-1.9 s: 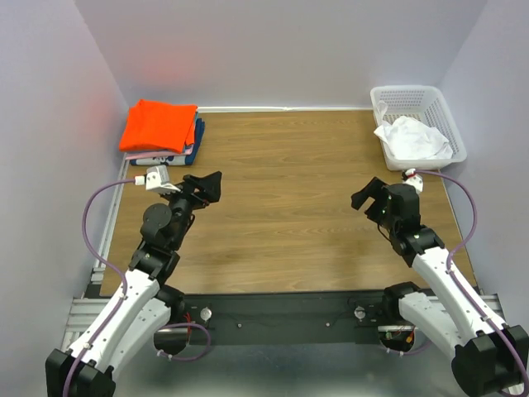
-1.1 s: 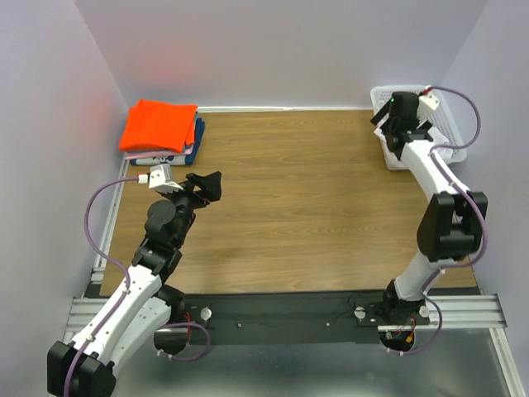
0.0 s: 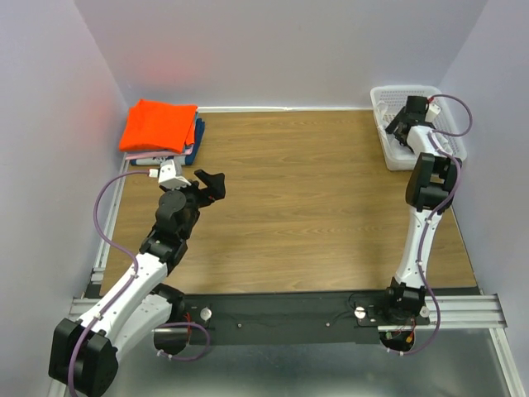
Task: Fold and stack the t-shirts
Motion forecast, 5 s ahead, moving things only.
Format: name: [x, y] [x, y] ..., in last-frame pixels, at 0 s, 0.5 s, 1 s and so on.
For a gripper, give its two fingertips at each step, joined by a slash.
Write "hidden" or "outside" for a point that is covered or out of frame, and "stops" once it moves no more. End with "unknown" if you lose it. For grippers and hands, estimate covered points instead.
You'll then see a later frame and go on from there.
white t-shirt: [412, 140] [413, 140] [413, 138] [411, 87] [356, 97] [314, 159] [306, 184] stops
robot's left gripper: [199, 180]/[222, 173] [198, 180]/[222, 173] [199, 177]/[222, 169] [198, 174]/[222, 166] [196, 169]/[219, 162] [196, 180]/[219, 172] [202, 192]/[225, 183] [212, 193]/[235, 185] [220, 197]/[242, 191] [221, 198]/[243, 191] [246, 194]/[268, 191]
robot's right gripper: [393, 134]/[411, 148] [400, 140]/[405, 143] [403, 131]/[403, 131] [429, 58]/[429, 58] [376, 56]/[376, 56] [313, 133]/[313, 133] [302, 162]/[325, 164] [293, 197]/[319, 195] [296, 211]/[313, 210] [301, 207]/[310, 207] [301, 207]/[310, 207]

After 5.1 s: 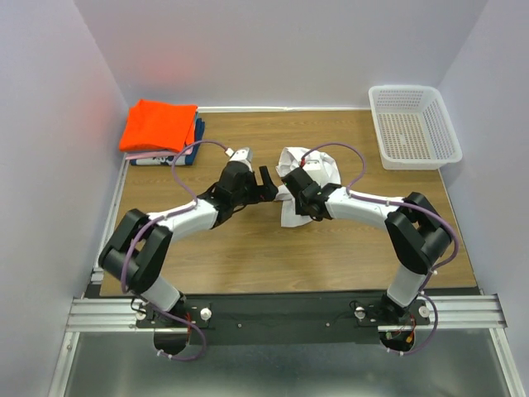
white t-shirt: [308, 184] [309, 184] [308, 183] [300, 181] [286, 167] [274, 147] [265, 183] [270, 203] [280, 207] stops
robot's left gripper: [254, 191]/[276, 189] [268, 195]/[283, 195] [274, 193]/[274, 193] [246, 180]/[246, 180] [207, 126]/[207, 126] [85, 80]/[85, 80] [78, 98]/[78, 98] [206, 89]/[206, 89] [216, 119]/[240, 115] [218, 136]/[243, 132] [242, 143]/[264, 140]
robot's right gripper: [301, 207]/[310, 207] [304, 206]/[312, 205] [309, 204]/[309, 204] [331, 195]/[331, 195] [372, 129]/[372, 129] [469, 72]/[469, 72] [472, 90]/[472, 90] [384, 111]/[384, 111] [343, 139]/[368, 145] [332, 151]/[357, 157] [326, 164]/[350, 169]

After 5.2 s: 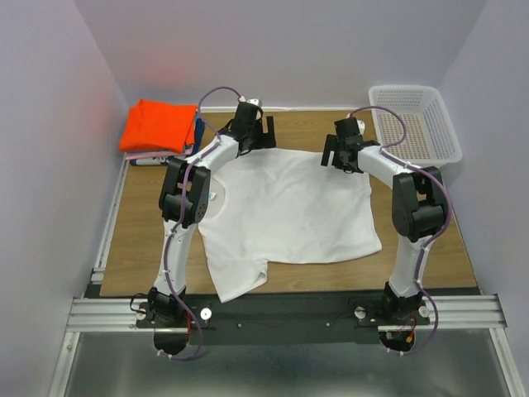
white t-shirt: [279, 207] [279, 207] [279, 207] [279, 205] [279, 199] [279, 192] [279, 183] stops
robot's left gripper: [252, 144]/[274, 143] [267, 137]/[287, 135] [262, 133]/[282, 130] [227, 139]/[252, 134] [226, 176]/[249, 171] [218, 162]/[239, 155] [219, 152]/[240, 145] [220, 150]/[243, 144] [232, 204]/[255, 198] [232, 199]/[255, 193] [232, 199]/[255, 193]
robot's right gripper: [327, 164]/[351, 169] [328, 165]/[352, 170] [329, 157]/[354, 163] [332, 177]/[357, 183] [323, 184]/[347, 188] [320, 168]/[343, 173] [320, 161]/[343, 165] [334, 164]/[358, 172] [348, 218]/[368, 231] [355, 223]/[357, 224] [352, 207]/[352, 207]

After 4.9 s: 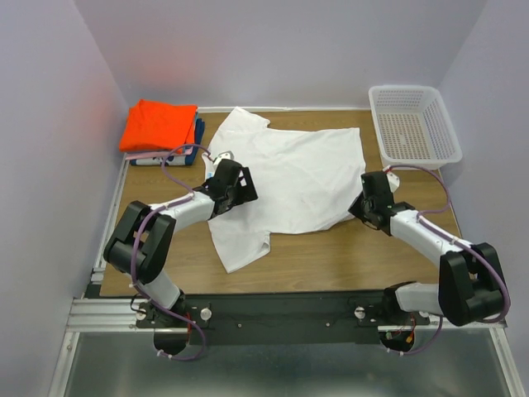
robot's left gripper: [232, 199]/[255, 193] [232, 199]/[255, 194] [232, 200]/[255, 194] [233, 198]/[256, 193] [234, 197]/[257, 191] [233, 196]/[256, 190] [231, 194]/[254, 188] [228, 192]/[250, 185] [227, 194]/[249, 187] [232, 158]/[255, 151] [229, 166]/[252, 161]
robot's right gripper: [353, 208]/[353, 208] [343, 194]/[344, 195] [342, 181]/[357, 188] [358, 210]/[372, 216] [362, 212]/[371, 217] [360, 204]/[365, 206] [362, 207]/[362, 207] [369, 232]/[373, 234] [356, 203]/[382, 216] [339, 171]/[363, 180] [331, 152]/[354, 157]

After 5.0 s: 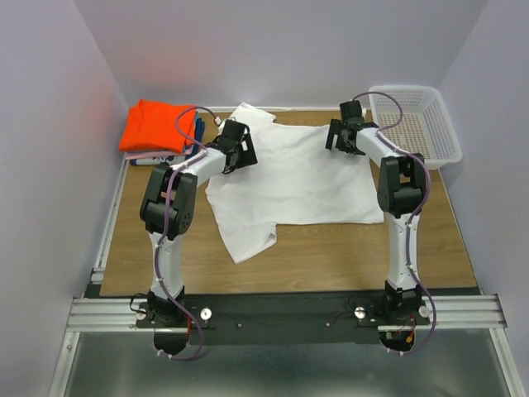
robot's left gripper: [228, 167]/[251, 161] [225, 166]/[247, 161] [222, 186]/[247, 179] [222, 258]/[246, 251] [237, 257]/[251, 252] [238, 258]/[238, 258] [237, 254]/[237, 254] stops
robot's right gripper: [330, 149]/[353, 154] [330, 149]/[353, 153] [349, 159]/[373, 169] [365, 167]/[389, 183] [366, 169]/[389, 185] [366, 175]/[388, 191] [365, 209]/[384, 228] [366, 224]/[375, 233] [371, 228]/[371, 228] [372, 237]/[373, 238] [372, 222]/[381, 231]

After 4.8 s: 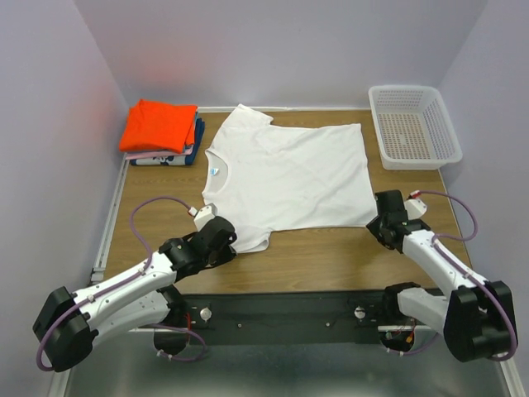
white t-shirt: [283, 178] [283, 178] [283, 180] [283, 180] [285, 173] [286, 167] [286, 164] [286, 163] [286, 163] [286, 163] [284, 174]
robot's left gripper: [235, 252]/[235, 252] [235, 252]/[235, 252] [235, 251]/[235, 251] [233, 249]/[233, 249] [233, 200]/[233, 200] [232, 169]/[232, 169] [233, 158]/[233, 158] [234, 157]/[234, 157] [219, 152]/[241, 148] [225, 172]/[247, 168] [220, 196]/[243, 190]
robot's right gripper: [373, 227]/[379, 233] [372, 221]/[377, 226] [374, 231]/[374, 231] [371, 229]/[371, 229] [369, 201]/[369, 201] [367, 181]/[367, 181] [367, 174]/[367, 174] [365, 173]/[365, 173] [353, 162]/[369, 170] [323, 176]/[346, 182] [324, 196]/[348, 202]

